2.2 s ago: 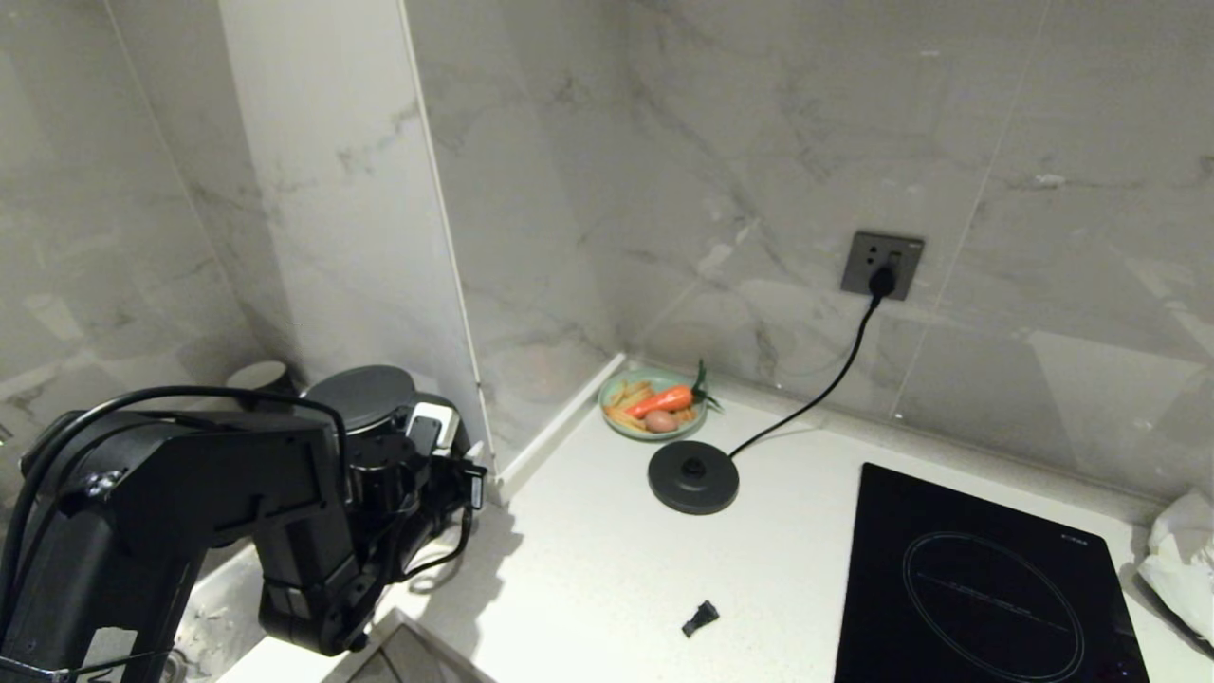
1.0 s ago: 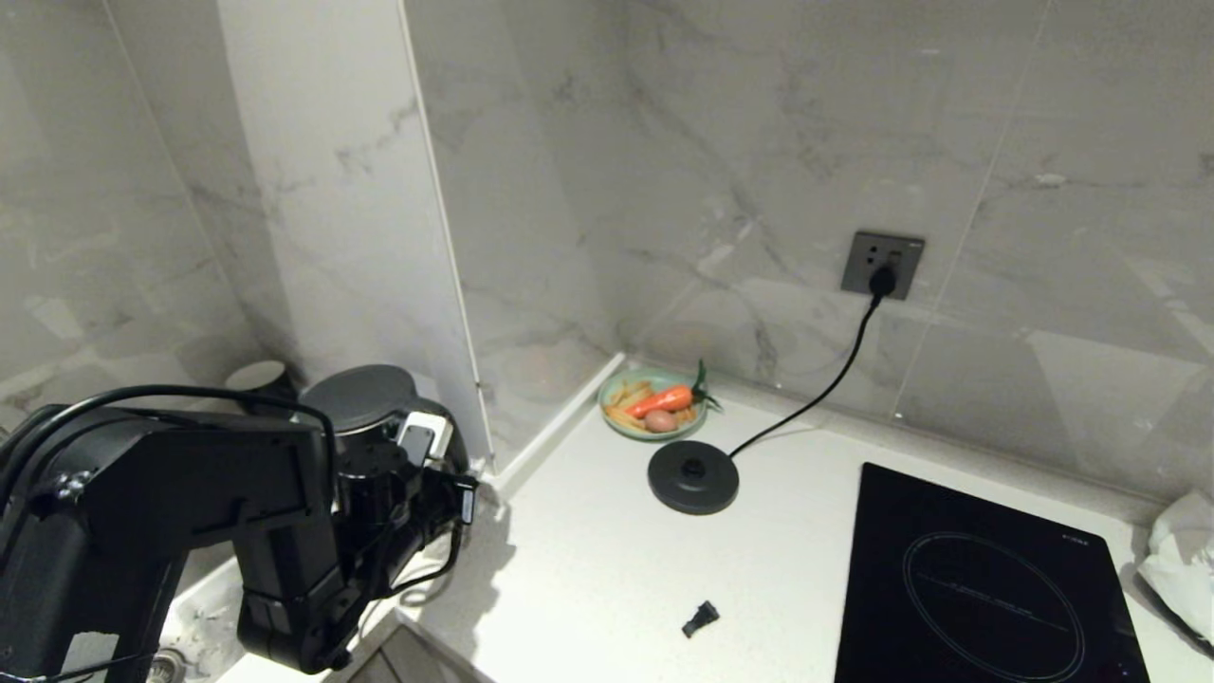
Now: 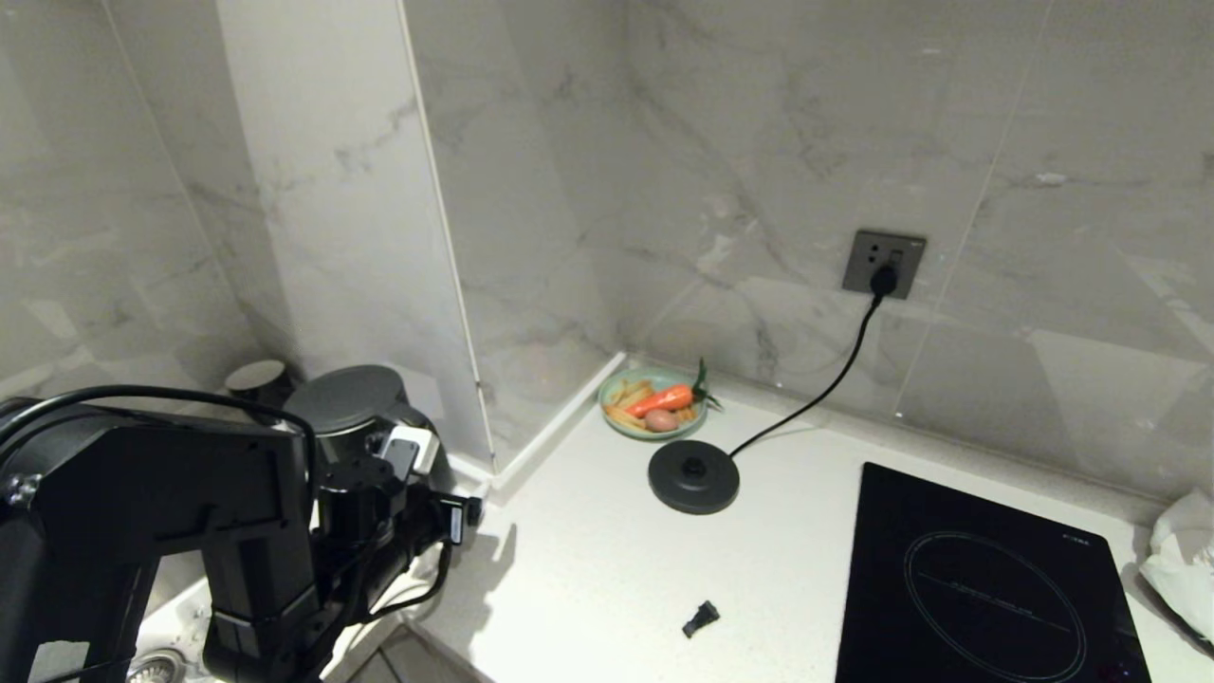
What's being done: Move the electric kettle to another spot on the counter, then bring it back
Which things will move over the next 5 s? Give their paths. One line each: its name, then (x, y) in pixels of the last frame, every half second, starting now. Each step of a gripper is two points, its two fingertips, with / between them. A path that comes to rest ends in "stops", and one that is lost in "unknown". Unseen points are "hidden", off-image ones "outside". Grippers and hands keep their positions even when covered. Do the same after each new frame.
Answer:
robot's left gripper: (418, 464)/(488, 472) (423, 471)/(497, 481) (428, 471)/(505, 479) (412, 489)/(492, 497) (364, 501)/(455, 505) (248, 466)/(364, 454) (77, 433)/(241, 423) outside/(42, 423) outside outside outside

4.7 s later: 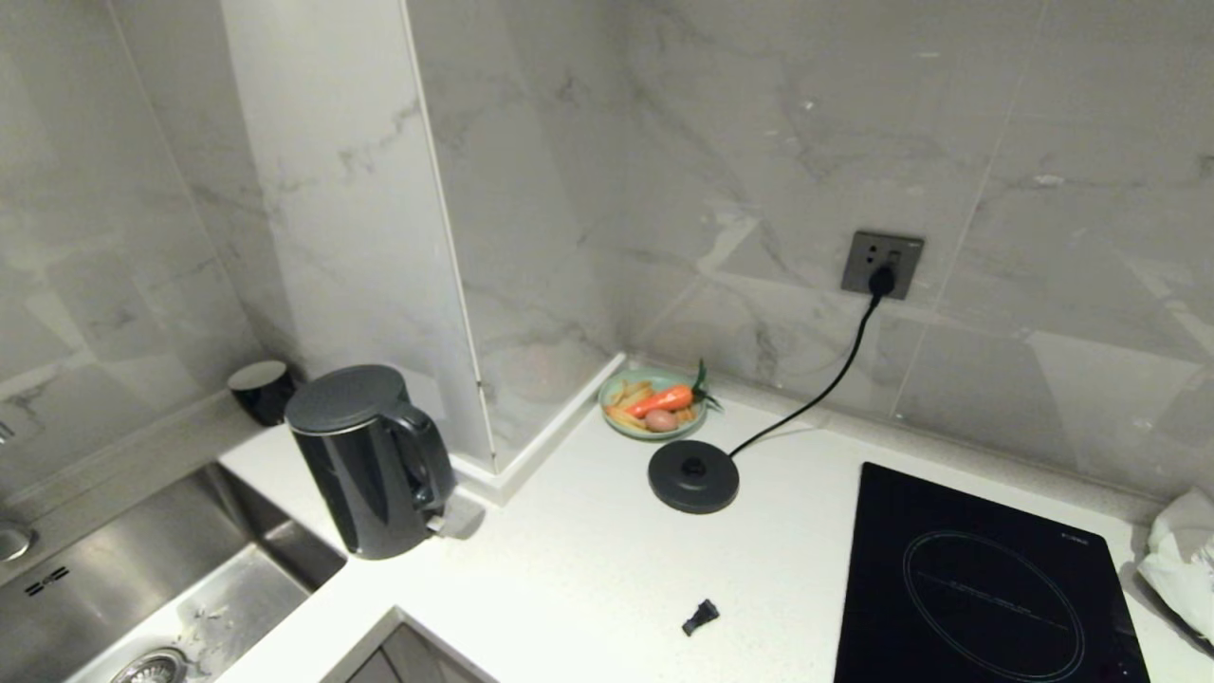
black electric kettle: (370, 463) (370, 463) (370, 463) (370, 463) (370, 463) (470, 439) (637, 424) (821, 448) (1009, 485) (1059, 491) (1097, 488)

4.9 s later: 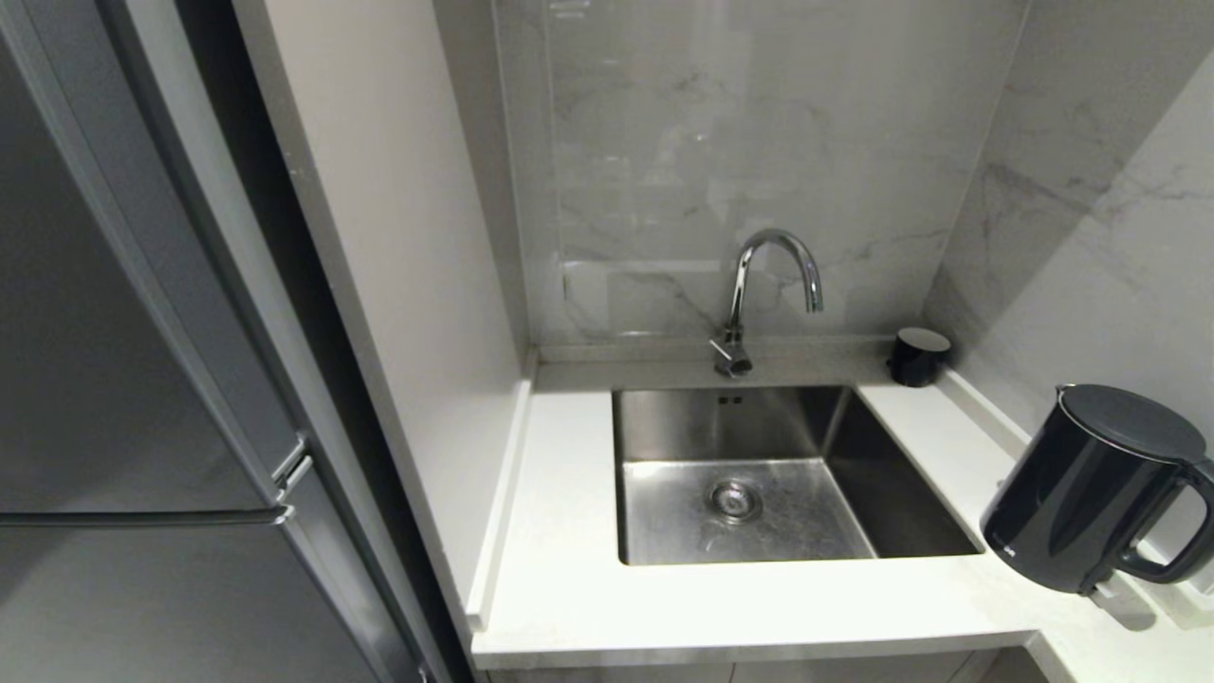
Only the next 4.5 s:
black electric kettle: (1096, 490) (1104, 479) (1112, 461) (1121, 439) (1132, 410) (1151, 360) (1172, 304) stops

